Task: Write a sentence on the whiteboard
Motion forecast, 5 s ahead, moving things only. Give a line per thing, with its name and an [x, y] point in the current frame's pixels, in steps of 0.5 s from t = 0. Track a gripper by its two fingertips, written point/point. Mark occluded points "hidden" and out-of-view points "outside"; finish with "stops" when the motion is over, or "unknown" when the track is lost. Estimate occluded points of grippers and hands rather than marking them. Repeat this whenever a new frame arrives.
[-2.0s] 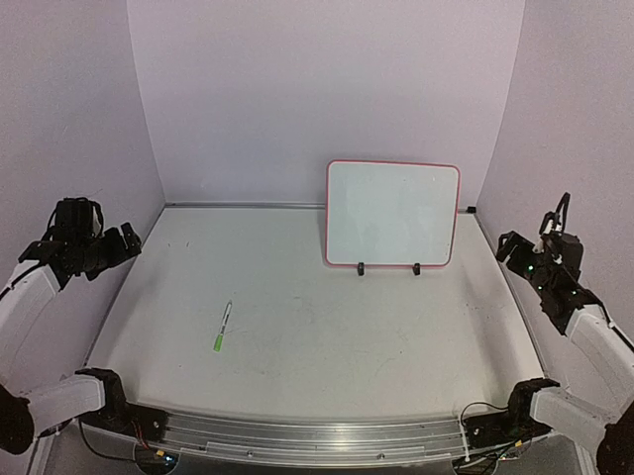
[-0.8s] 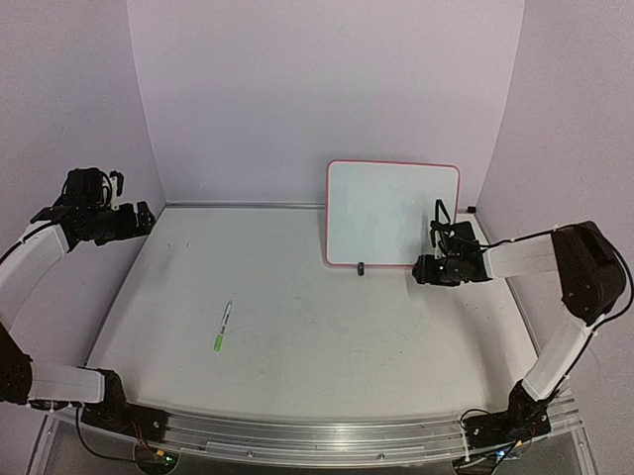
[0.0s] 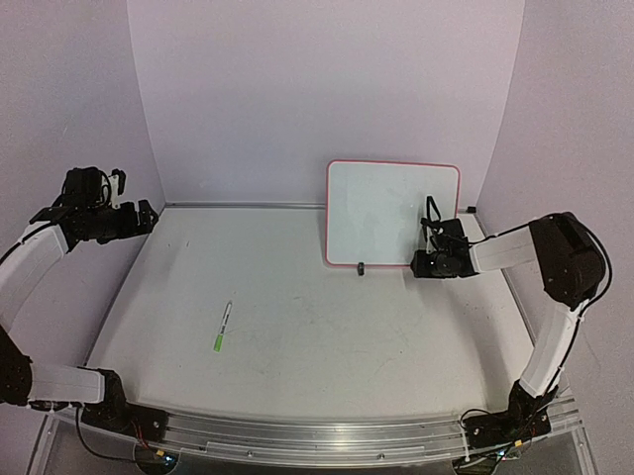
red-framed whiteboard: [391, 214] [391, 214] [391, 214] [392, 214] [382, 228] [355, 244] [330, 256] stops
left gripper: [157, 220]/[155, 215] [160, 222]/[157, 216] [160, 222]/[157, 216] [161, 222]/[158, 216] [162, 222]/[159, 216] [162, 226]/[160, 220] [163, 227]/[160, 222] [197, 283]/[193, 276] [219, 335]/[217, 326] [223, 344]/[223, 333] [219, 346]/[222, 336]
right gripper: [411, 268]/[418, 262] [413, 268]/[419, 264] [410, 268]/[417, 266] [408, 272]/[415, 270] [398, 289]/[405, 287] [376, 308]/[383, 306] [360, 318]/[368, 315] [359, 316]/[369, 312] [372, 306]/[378, 300] [376, 310]/[382, 303] [377, 310]/[382, 303]

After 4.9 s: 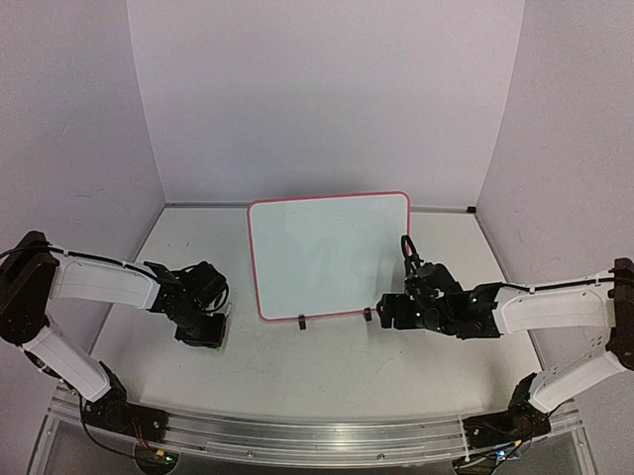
white marker: [226, 320] [225, 320] [225, 298] [242, 258] [312, 296] [350, 321] [350, 333] [350, 335] [351, 331] [350, 330] [349, 320]
green marker cap: [218, 342] hidden hidden [229, 290] [284, 324] [315, 344] [317, 352] [317, 353] [318, 351] [317, 351] [315, 339]
left gripper: [219, 346]/[222, 335] [218, 344]/[220, 338] [217, 327]/[219, 321] [230, 293]/[231, 287] [284, 327]/[286, 321] [316, 348]/[318, 342] [318, 354]/[321, 348] [318, 356]/[321, 350] [318, 354]/[321, 348] [317, 353]/[320, 347] [318, 342]/[320, 336]
right gripper: [376, 310]/[382, 303] [377, 309]/[383, 303] [374, 296]/[379, 289] [362, 269]/[364, 263] [355, 295]/[355, 288] [349, 317]/[347, 310] [344, 331]/[342, 324] [344, 335]/[341, 328] [343, 337]/[340, 331] [342, 339]/[339, 333] [339, 328]/[337, 322]

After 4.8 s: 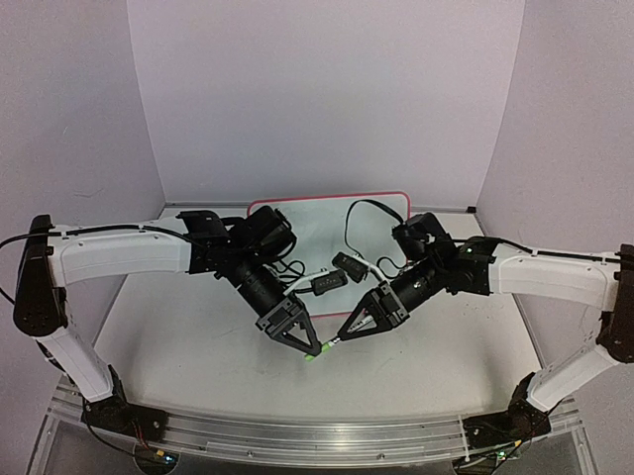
white marker: [349, 330] [349, 308] [349, 289] [348, 290] [348, 290] [360, 286] [376, 280] [379, 284] [379, 288] [384, 284] [384, 282]
green marker cap: [317, 352] [312, 323] [308, 297] [307, 298] [306, 299] [295, 319] [279, 346] [281, 352] [283, 365] [283, 375] [283, 375]
left gripper: [317, 354]/[320, 348] [319, 328]/[320, 322] [320, 305]/[320, 299] [318, 307]/[318, 300] [318, 308]/[318, 301] [305, 326]/[305, 320] [287, 352]/[288, 346] [288, 358]/[288, 352] [287, 363]/[290, 356] [277, 356]/[284, 346] [255, 311]/[260, 302]
right gripper: [341, 339]/[338, 333] [337, 315]/[335, 310] [334, 293]/[333, 288] [333, 294]/[332, 290] [334, 295]/[333, 290] [351, 290]/[350, 284] [372, 283]/[372, 278] [375, 287]/[374, 282] [375, 291]/[374, 286] [379, 286]/[379, 282] [379, 284]/[379, 280]

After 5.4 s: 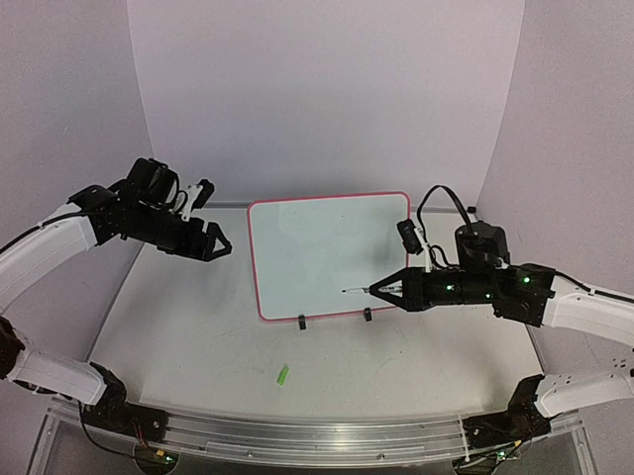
white marker: [374, 290] [352, 282] [331, 266] [313, 250] [301, 238] [294, 232] [294, 226] [293, 224] [288, 229] [289, 231] [295, 235]
left gripper: [231, 251]/[230, 245] [235, 234]/[235, 228] [249, 233]/[249, 228] [259, 233]/[259, 228] stops
right gripper: [369, 292]/[369, 287] [347, 284]/[347, 279] [326, 268]/[326, 263] [307, 252]/[307, 247] [295, 240]/[296, 236] [287, 233]/[288, 228] [287, 228]/[288, 223] [286, 226]/[287, 221] [280, 231]/[281, 226] [282, 233]/[283, 228] [288, 236]/[289, 232]

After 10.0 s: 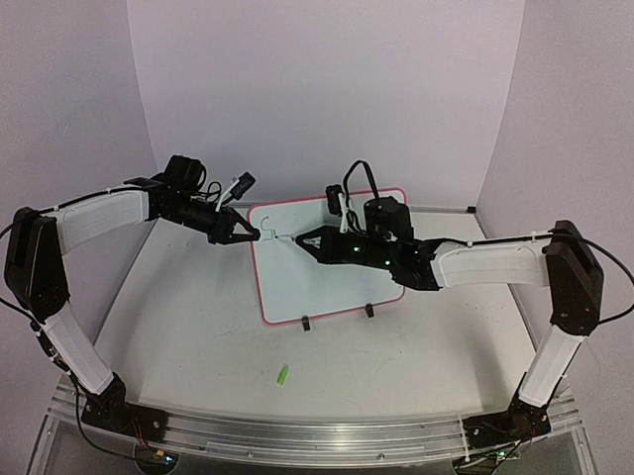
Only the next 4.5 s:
white marker: [302, 239] [302, 238] [301, 233] [302, 232] [304, 235] [307, 238] [307, 237] [307, 228] [312, 226] [314, 235]
right gripper: [295, 241]/[296, 237] [295, 240]/[296, 235] [295, 235]/[296, 230] [296, 234]/[297, 229] [298, 236]/[299, 232] [300, 239]/[302, 235] [301, 238]/[302, 234] [301, 230]/[302, 225] [306, 228]/[306, 223] [307, 237]/[308, 232]

